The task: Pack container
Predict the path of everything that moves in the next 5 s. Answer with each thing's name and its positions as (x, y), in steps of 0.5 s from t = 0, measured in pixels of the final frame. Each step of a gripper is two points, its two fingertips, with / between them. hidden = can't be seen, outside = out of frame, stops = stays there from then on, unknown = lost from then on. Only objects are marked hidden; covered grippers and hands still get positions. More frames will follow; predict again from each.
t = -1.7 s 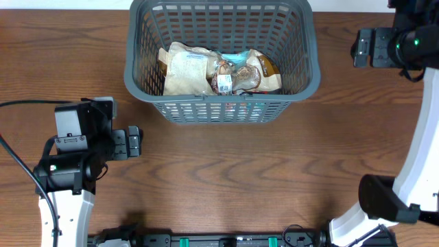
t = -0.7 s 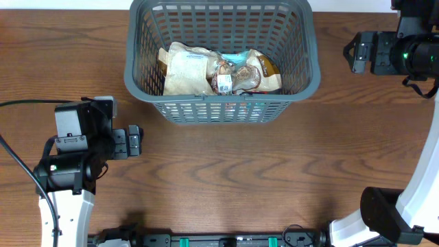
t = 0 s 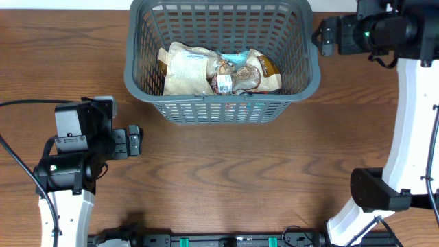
robot's right gripper: (316, 38)/(359, 35) (317, 21)/(361, 15) (326, 44)/(374, 38) (330, 87)/(378, 80) (313, 105)/(355, 97) (303, 121)/(342, 113) (303, 128)/(342, 120) (310, 136)/(347, 134) (317, 139)/(352, 142) (314, 140)/(350, 142) (309, 142)/(345, 140)

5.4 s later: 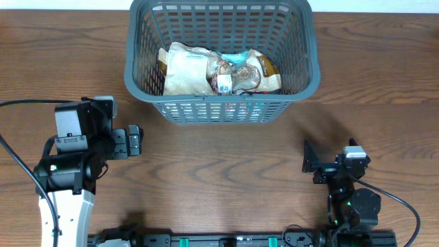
robot's left gripper: (101, 130)/(138, 130) (101, 130)/(138, 130) (91, 132)/(131, 133) (99, 136)/(139, 138) (105, 128)/(145, 131) (110, 132)/(149, 136) (117, 137)/(153, 140) (118, 137)/(154, 141) (123, 136)/(159, 143) stops

